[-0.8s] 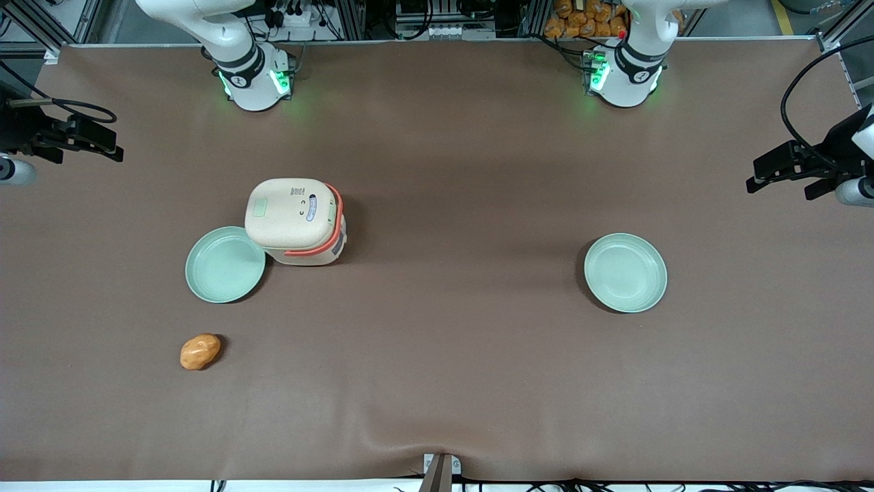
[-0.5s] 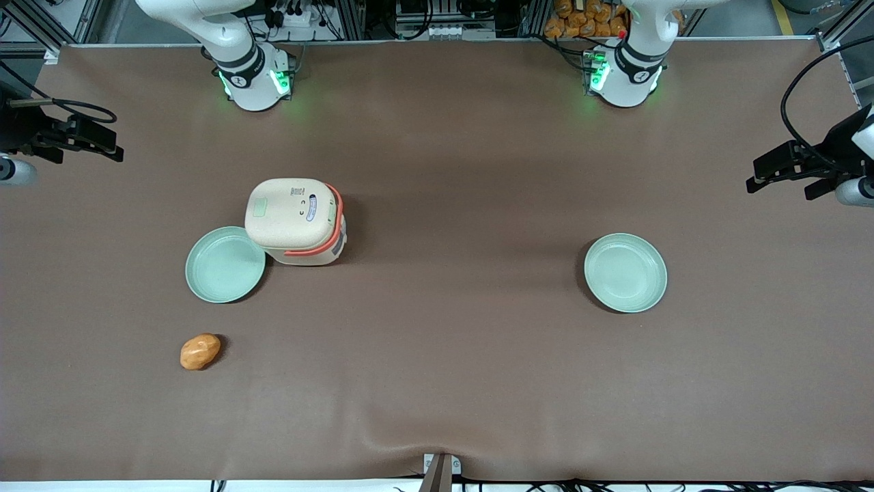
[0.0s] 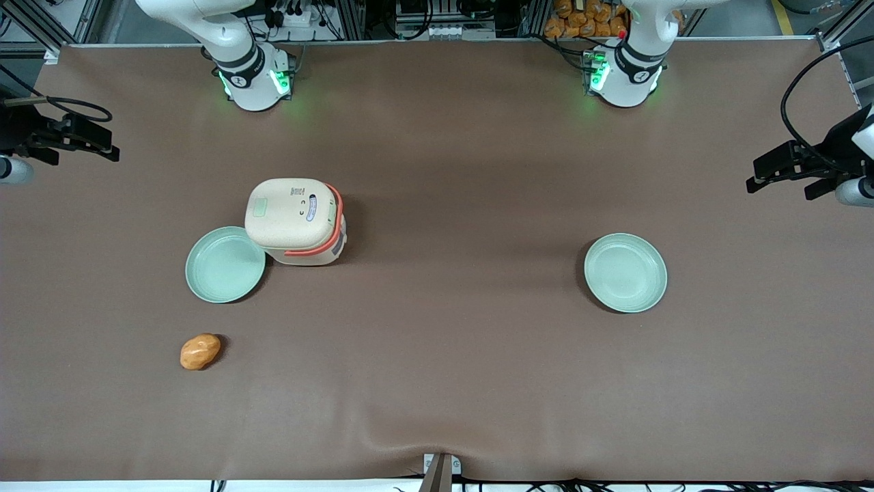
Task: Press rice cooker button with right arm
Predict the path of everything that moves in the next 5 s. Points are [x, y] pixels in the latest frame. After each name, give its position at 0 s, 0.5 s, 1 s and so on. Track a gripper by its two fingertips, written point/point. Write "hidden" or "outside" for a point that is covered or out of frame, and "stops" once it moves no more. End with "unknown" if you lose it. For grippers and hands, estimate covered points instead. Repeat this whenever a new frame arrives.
gripper: [63, 161]/[118, 157] [72, 163]/[127, 157] [122, 178]/[176, 168] [186, 204]/[212, 200] [224, 202]/[225, 202] [249, 205]/[249, 205] [258, 206]/[259, 206] [260, 206]/[260, 206] [261, 207]/[262, 207] [261, 208]/[261, 208] [229, 217]/[253, 213]

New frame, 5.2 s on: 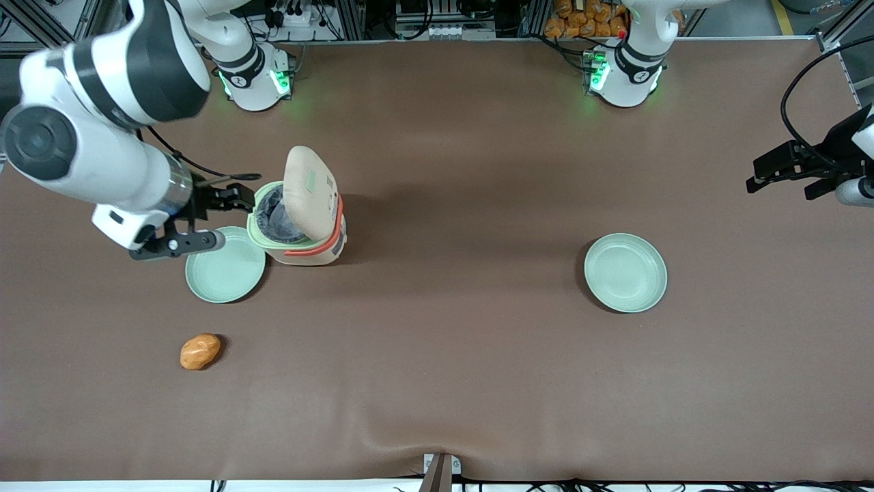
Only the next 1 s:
gripper: [207, 215]/[249, 207] [146, 194]/[199, 186] [86, 160]/[144, 157]

